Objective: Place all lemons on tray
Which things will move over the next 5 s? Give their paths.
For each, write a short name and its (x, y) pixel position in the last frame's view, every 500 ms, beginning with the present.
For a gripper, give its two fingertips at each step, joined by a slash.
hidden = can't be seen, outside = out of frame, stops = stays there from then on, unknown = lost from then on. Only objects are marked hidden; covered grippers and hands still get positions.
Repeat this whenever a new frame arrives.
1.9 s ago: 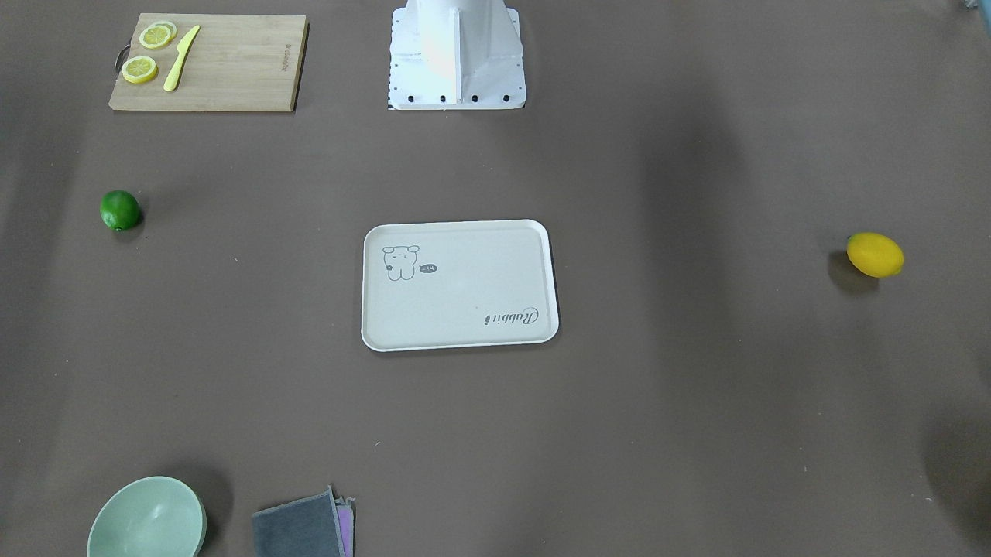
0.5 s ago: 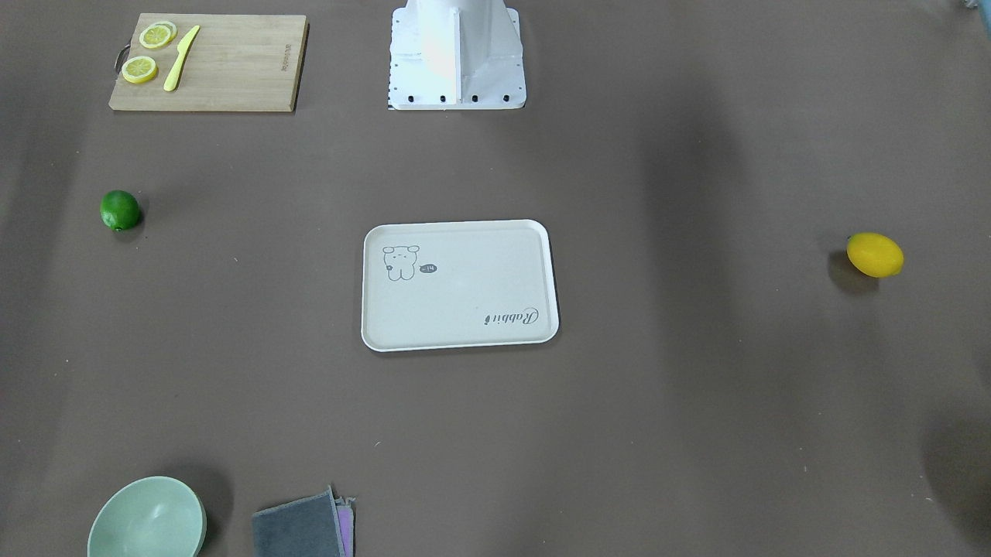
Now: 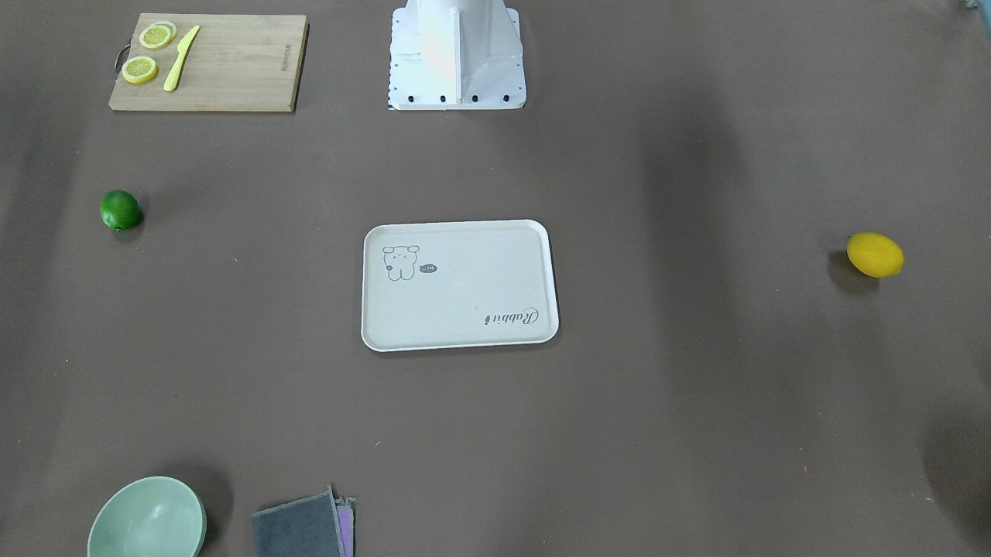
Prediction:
robot's right gripper: outside outside outside outside outside outside outside outside (34, 226)/outside (109, 218)/(54, 232) (141, 209)/(88, 221)

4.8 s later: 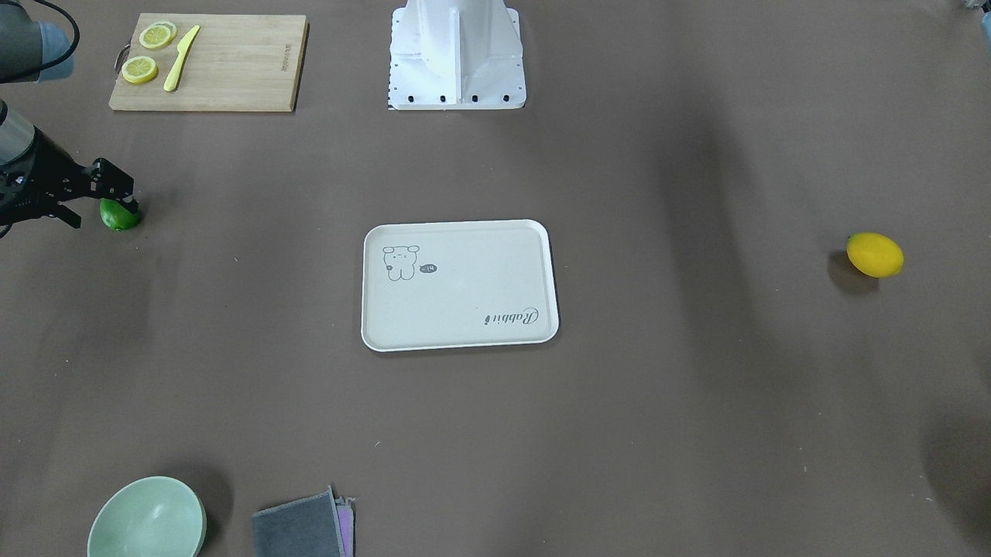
green lime: (121, 210) (122, 210) (122, 210) (125, 207) (146, 212) (175, 220) (204, 228) (223, 231) (238, 232) (266, 226) (311, 241)
yellow lemon: (875, 255) (875, 255) (875, 255) (875, 255) (875, 255) (875, 255) (875, 255) (875, 255) (875, 255) (863, 249) (785, 254)
robot's left gripper: outside outside outside outside outside/(986, 195) outside/(939, 217) (954, 245)/(911, 247) (923, 253)/(884, 259) (898, 255)/(860, 260) (875, 252)/(845, 255) (841, 257)/(812, 258)
robot's right gripper: (137, 212)/(83, 225) (144, 205)/(91, 217) (149, 207)/(98, 218) (149, 210)/(119, 218) (160, 198)/(130, 209) (196, 217)/(165, 228) (224, 229)/(192, 240) (251, 233)/(219, 245) (260, 234)/(228, 246) (278, 228)/(247, 241) (338, 225)/(307, 238)

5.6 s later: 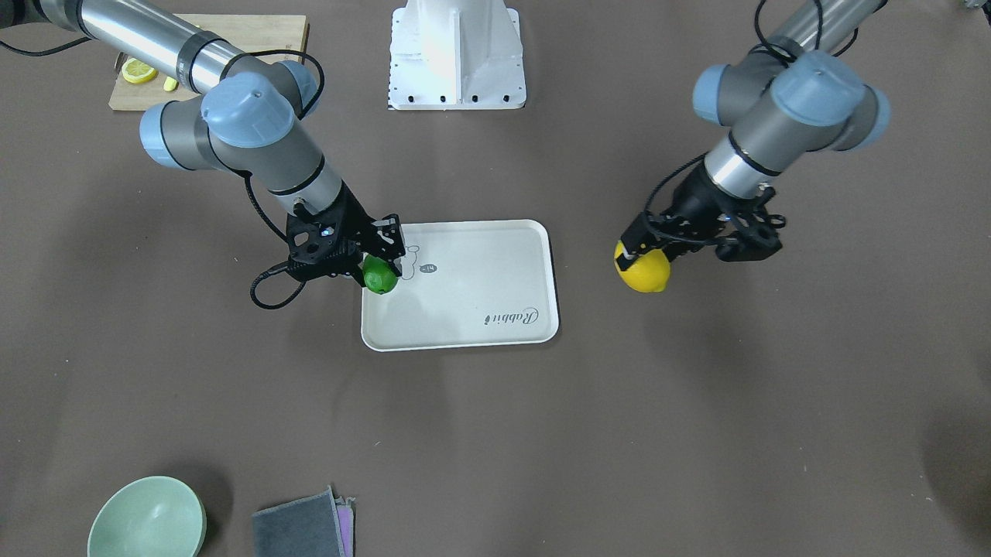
green lime: (379, 272) (395, 276) (407, 276) stops
yellow lemon: (643, 266) (575, 260) (524, 257) (500, 256) stops
robot's left gripper: (659, 266)/(626, 267) (568, 249)/(531, 250) (525, 247)/(488, 248) (516, 258)/(478, 260) (531, 258)/(480, 255) (649, 251)/(587, 238) (841, 260)/(775, 248) (946, 238)/(884, 225) outside outside outside
robot's right gripper: (400, 276)/(369, 285) (417, 278)/(387, 286) (431, 276)/(394, 283) (429, 277)/(374, 288) (370, 295)/(311, 307) (201, 314)/(135, 336) (45, 320)/outside outside outside outside outside

